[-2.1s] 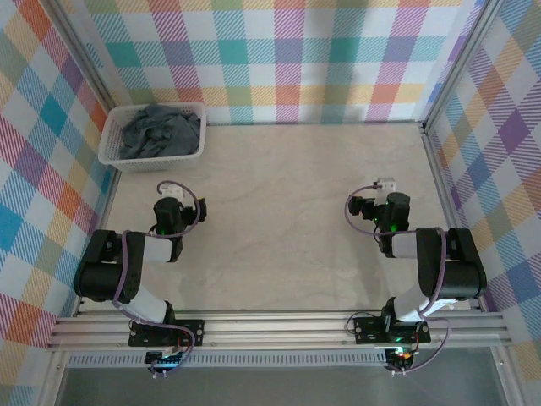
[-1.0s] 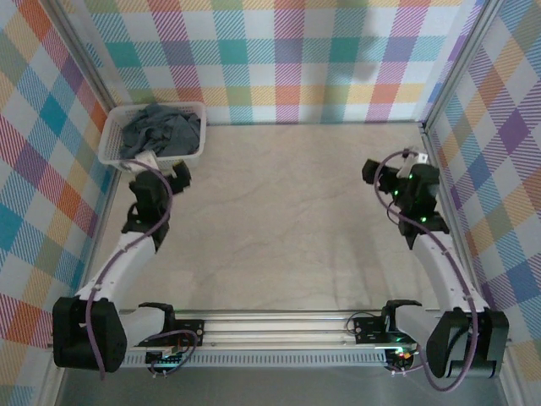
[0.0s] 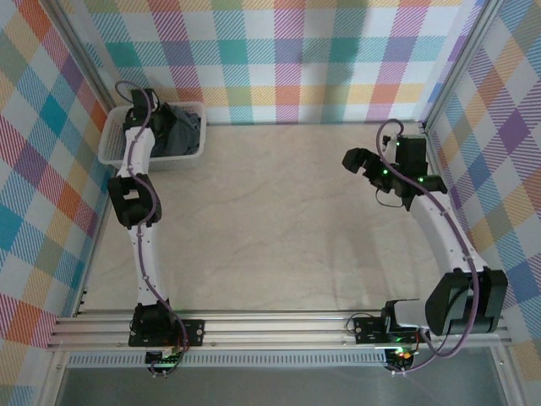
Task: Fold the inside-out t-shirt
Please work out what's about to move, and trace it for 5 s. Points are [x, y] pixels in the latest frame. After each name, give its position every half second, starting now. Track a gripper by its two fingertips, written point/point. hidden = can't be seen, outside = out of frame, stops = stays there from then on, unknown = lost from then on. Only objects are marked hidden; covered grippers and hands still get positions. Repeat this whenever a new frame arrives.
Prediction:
dark grey-blue t-shirt: [161, 134] [223, 181] [273, 220] [279, 231] [276, 223] [268, 203] [261, 183] [274, 189] [289, 220] [286, 232] [283, 224]
robot's left gripper: [171, 117]/[172, 117] [200, 23]/[200, 22] [203, 168]/[223, 159] [215, 226]/[237, 219] [198, 209]/[217, 200] [201, 166]/[201, 166] [115, 114]/[115, 114] [145, 116]/[145, 116] [147, 167]/[167, 157] [229, 194]/[251, 192] [229, 224]/[245, 222]
robot's right gripper: [346, 160]/[368, 173] [358, 155]/[380, 169] [345, 173]/[367, 188] [321, 228]/[345, 236] [314, 204]/[320, 206] [333, 166]/[333, 167] [433, 124]/[433, 124] [414, 108]/[414, 108] [236, 193]/[242, 189] [334, 227]/[353, 233] [342, 271]/[343, 271]

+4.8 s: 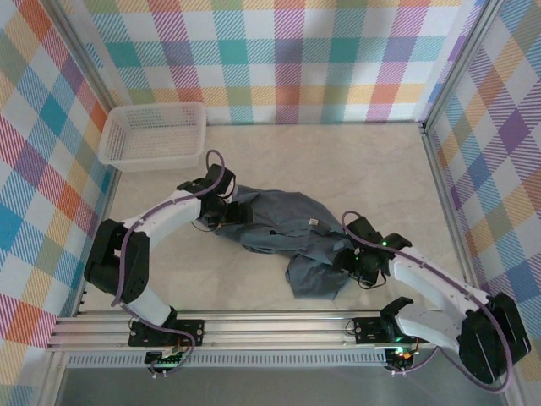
dark grey-blue t-shirt: [286, 232] [279, 213] [281, 199] [296, 192] [311, 185] [317, 182] [317, 182] [315, 181] [314, 179] stops
robot's left gripper: [226, 222]/[247, 220] [230, 216]/[230, 216] [173, 111]/[174, 111] [143, 49]/[144, 49] [222, 84]/[232, 82] [255, 134]/[272, 143] [266, 221]/[276, 242] [274, 224]/[285, 244] [298, 211]/[315, 227] [303, 177]/[304, 177] [300, 183]/[301, 183]
robot's right gripper: [338, 269]/[355, 277] [349, 252]/[349, 252] [393, 147]/[393, 147] [432, 58]/[432, 58] [370, 63]/[390, 64] [354, 169]/[370, 179] [339, 249]/[349, 264] [335, 232]/[335, 233] [331, 215]/[331, 215] [319, 217]/[329, 218] [294, 213]/[294, 212]

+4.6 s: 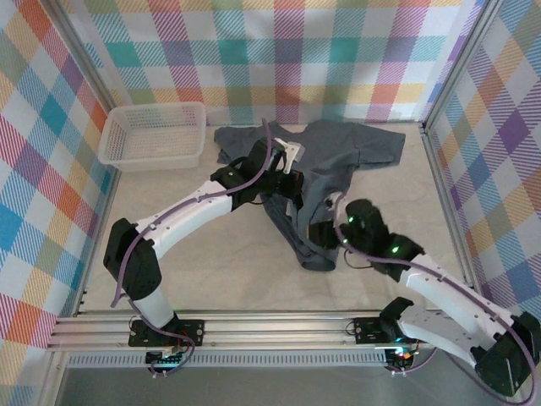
dark grey-blue t-shirt: [312, 178] [309, 181] [307, 184] [306, 188] [309, 187] [318, 182] [310, 182] [308, 188] [300, 198] [299, 207] [298, 217]
robot's left gripper: [303, 181]/[303, 181] [300, 183]/[301, 183] [319, 159]/[320, 159] [338, 155]/[338, 155] [339, 149]/[340, 149] [348, 131]/[348, 131] [344, 132]/[344, 132] [290, 109]/[291, 109] [241, 205]/[247, 203] [263, 173]/[279, 168] [270, 178]/[270, 178]
robot's right gripper: [309, 227]/[316, 225] [295, 205]/[295, 205] [311, 179]/[311, 179] [293, 201]/[293, 201] [285, 193]/[286, 193] [297, 188]/[297, 189] [295, 205]/[317, 206] [307, 227]/[307, 227] [312, 167]/[313, 167] [306, 165]/[306, 165] [319, 204]/[319, 204]

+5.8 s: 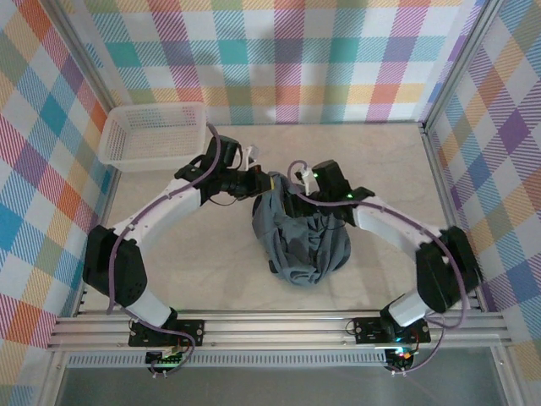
dark grey-blue t-shirt: [300, 233] [294, 222] [281, 219] [281, 220] [280, 225] [281, 226] stops
robot's left gripper: [272, 187]/[273, 186] [243, 178]/[244, 178] [234, 167]/[248, 166] [282, 186]/[298, 189] [272, 193]/[272, 193] [262, 185]/[263, 185] [224, 181]/[235, 179] [265, 190]/[278, 196] [274, 174]/[274, 174] [283, 180]/[284, 179] [283, 182]/[283, 182]
robot's right gripper: [286, 206]/[301, 201] [296, 177]/[296, 177] [296, 155]/[296, 155] [292, 157]/[292, 157] [302, 188]/[317, 189] [290, 197]/[290, 197] [293, 181]/[293, 181] [291, 177]/[291, 177] [304, 173]/[306, 173] [312, 191]/[323, 189] [291, 197]/[302, 190]

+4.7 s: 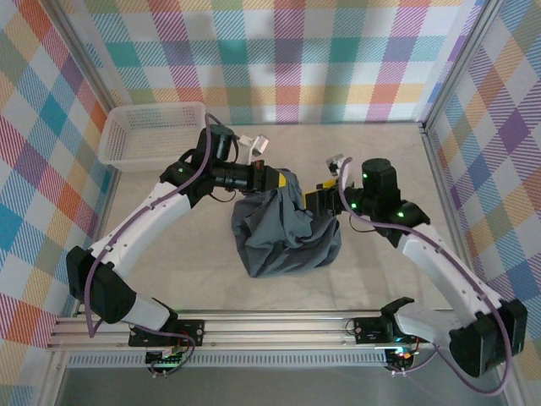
robot's left gripper: [283, 182]/[284, 182] [281, 179]/[281, 179] [267, 171]/[268, 171] [242, 187]/[251, 187] [264, 199]/[273, 204] [276, 192]/[277, 192] [281, 167]/[281, 167] [278, 163]/[279, 163] [248, 167]/[254, 165] [267, 205]/[274, 207] [273, 193]/[273, 194]
robot's right gripper: [303, 196]/[317, 188] [284, 201]/[295, 192] [287, 196]/[287, 196] [285, 188]/[285, 188] [284, 187]/[284, 187] [298, 177]/[299, 177] [300, 193]/[308, 189] [279, 199]/[279, 199] [276, 193]/[276, 193] [277, 197]/[277, 196] [280, 195]/[281, 195]

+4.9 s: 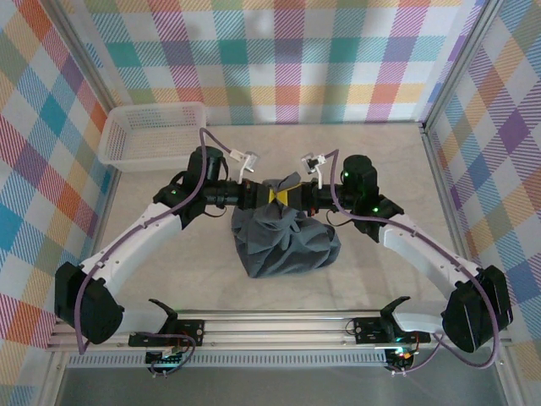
robot's left gripper: [272, 194]/[275, 195] [253, 197]/[253, 197] [274, 204]/[274, 204] [281, 202]/[282, 202] [267, 196]/[268, 196] [258, 204]/[266, 207] [275, 225]/[287, 229] [267, 210]/[267, 210] [255, 200]/[256, 200] [265, 213]/[273, 214] [279, 215]/[293, 220]
robot's right gripper: [279, 196]/[279, 196] [312, 218]/[314, 216] [303, 230]/[314, 222] [294, 225]/[305, 212] [281, 219]/[281, 219] [286, 220]/[286, 219] [285, 225]/[285, 225] [296, 221]/[296, 221] [325, 210]/[325, 210] [306, 215]/[307, 215] [302, 211]/[303, 211]

